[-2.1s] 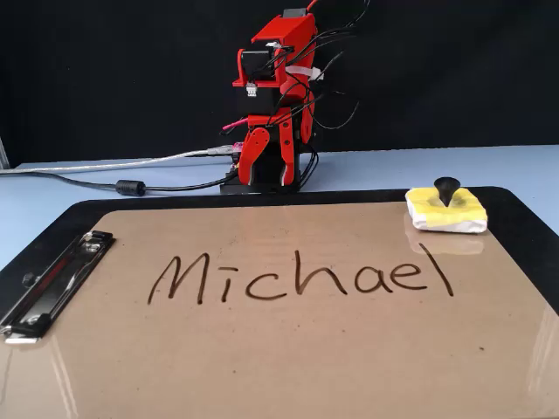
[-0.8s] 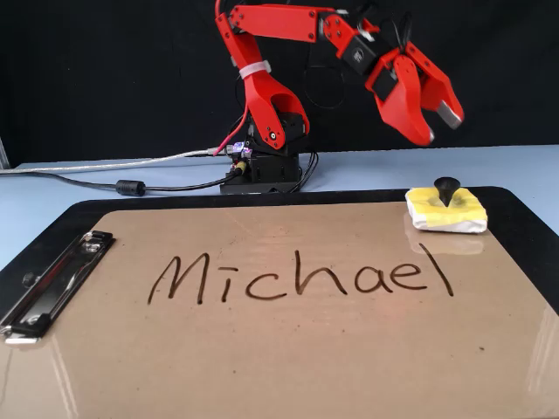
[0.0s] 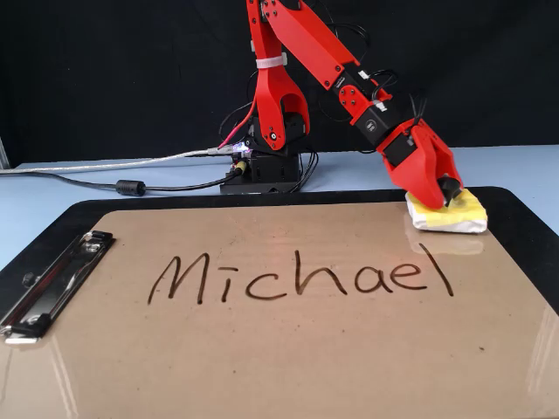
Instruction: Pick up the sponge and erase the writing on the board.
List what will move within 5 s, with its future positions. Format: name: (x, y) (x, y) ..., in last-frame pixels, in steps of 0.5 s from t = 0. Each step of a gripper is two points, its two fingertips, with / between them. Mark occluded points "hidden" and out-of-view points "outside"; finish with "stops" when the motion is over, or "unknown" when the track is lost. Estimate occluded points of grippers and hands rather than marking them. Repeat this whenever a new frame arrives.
yellow and white sponge with black knob: (446, 208) (444, 208) (392, 185) (275, 172) (162, 226) (162, 248) (162, 270) (171, 278) (204, 238) (198, 228) (195, 234)
red robot gripper: (441, 208)/(460, 191) (447, 210)/(464, 197) (394, 186)/(411, 177) (264, 172)/(284, 171) (136, 227)/(152, 233) (136, 249)/(152, 256) (135, 272)/(152, 278) (144, 280)/(161, 286) (182, 237)/(197, 243) (173, 224)/(186, 230) (169, 231)/(182, 235)

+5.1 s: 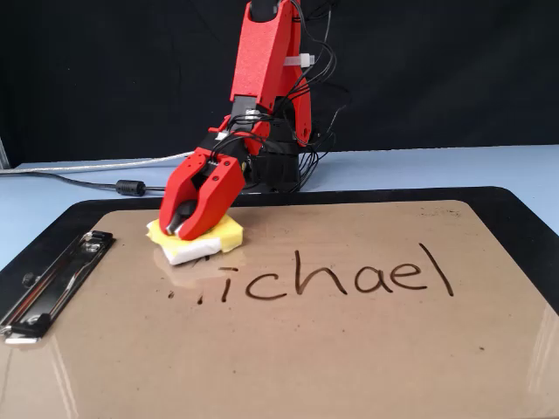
yellow and white sponge with black knob: (195, 235) (172, 279) (198, 272) (208, 282) (238, 275) (253, 274) (244, 263) (235, 252) (234, 248) (265, 270) (296, 292)
red robot gripper: (168, 232)/(181, 237) (141, 271)/(155, 277) (170, 270)/(186, 275) (183, 284)/(201, 287) (218, 280)/(238, 282) (238, 281)/(257, 282) (227, 269)/(244, 270) (215, 256)/(231, 258) (214, 251)/(228, 253) (251, 276)/(268, 277) (288, 301)/(307, 300)

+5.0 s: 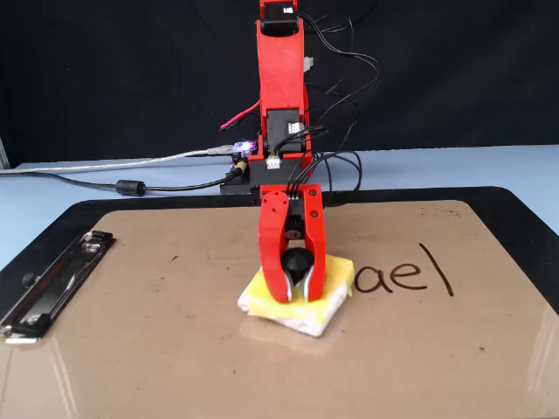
yellow and white sponge with black knob: (296, 292) (297, 231) (296, 209) (289, 220) (280, 242) (294, 269) (340, 283) (355, 265) (327, 235) (326, 255) (333, 250)
red robot gripper: (288, 301)/(307, 300) (289, 237)/(306, 236) (290, 217)/(305, 216) (281, 228)/(296, 227) (268, 250)/(285, 249) (284, 276)/(303, 275) (340, 292)/(360, 287) (358, 274)/(376, 270) (325, 243)/(342, 240) (323, 262)/(341, 259) (333, 258)/(350, 255)

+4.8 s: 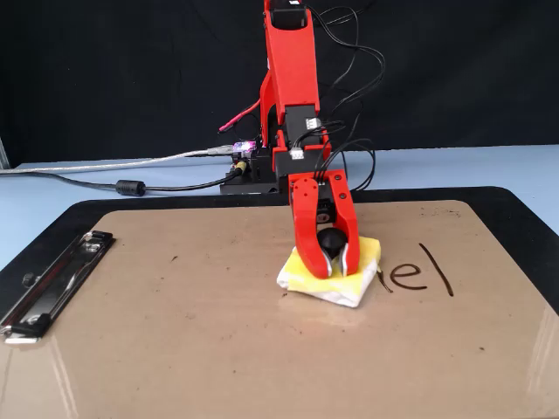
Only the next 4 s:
yellow and white sponge with black knob: (329, 268) (349, 243) (399, 259) (446, 270) (431, 242) (406, 208) (420, 173) (447, 197) (452, 206)
red robot gripper: (328, 277)/(345, 274) (351, 250)/(368, 246) (407, 264)/(424, 258) (460, 273)/(477, 265) (445, 246)/(460, 238) (420, 214)/(432, 208) (436, 180)/(449, 172) (465, 206)/(478, 196) (446, 180)/(476, 163)

